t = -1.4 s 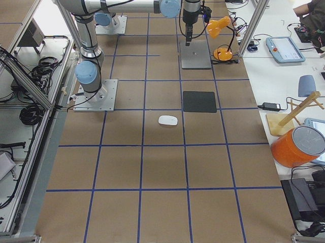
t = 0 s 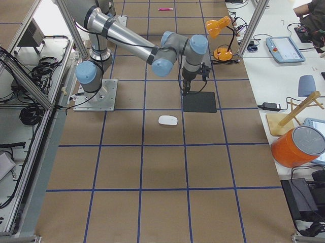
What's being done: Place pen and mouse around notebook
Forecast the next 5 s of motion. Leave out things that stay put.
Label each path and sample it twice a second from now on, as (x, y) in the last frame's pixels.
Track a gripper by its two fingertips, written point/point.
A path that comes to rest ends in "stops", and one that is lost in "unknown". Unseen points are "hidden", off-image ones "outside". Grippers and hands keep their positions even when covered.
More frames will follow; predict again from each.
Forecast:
white computer mouse: (168, 120) (168, 120) (168, 120) (170, 120) (173, 119) (176, 117) (189, 107) (202, 97) stops
pink pen: (166, 9) (166, 9) (166, 9) (166, 9) (166, 8) (166, 9) (166, 21) (166, 32) (165, 41) (164, 48) (164, 52)
left gripper: outside (165, 8)/(165, 5) (164, 10)/(164, 7) (164, 11)/(164, 8) (165, 10)/(165, 8) (166, 11)/(166, 9) (167, 22)/(165, 20) (167, 32)/(165, 31) (167, 41)/(164, 41) (166, 48)/(163, 48) (167, 48)/(163, 47)
right gripper: (184, 96)/(185, 90) (174, 116)/(174, 109) (170, 124)/(170, 117) (171, 125)/(172, 117) (174, 124)/(175, 116) (178, 122)/(178, 114) (191, 111)/(191, 104) (204, 101)/(204, 94) (205, 101)/(205, 94) (204, 100)/(204, 93) (205, 94)/(205, 87)

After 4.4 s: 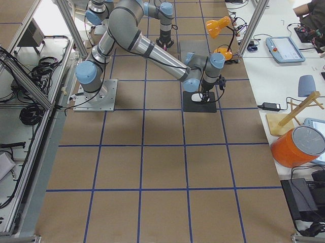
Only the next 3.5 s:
pink pen: (165, 47) (164, 51) (163, 55) stops
left gripper: (166, 48)/(164, 48) (167, 48)/(163, 47) (168, 46)/(163, 46) (167, 29)/(165, 28) (167, 20)/(166, 18) outside outside outside
right gripper: (204, 102)/(204, 95) (205, 95)/(205, 89) (205, 87)/(205, 81) (194, 61)/(194, 56) (188, 46)/(188, 41) (187, 44)/(187, 39) stops

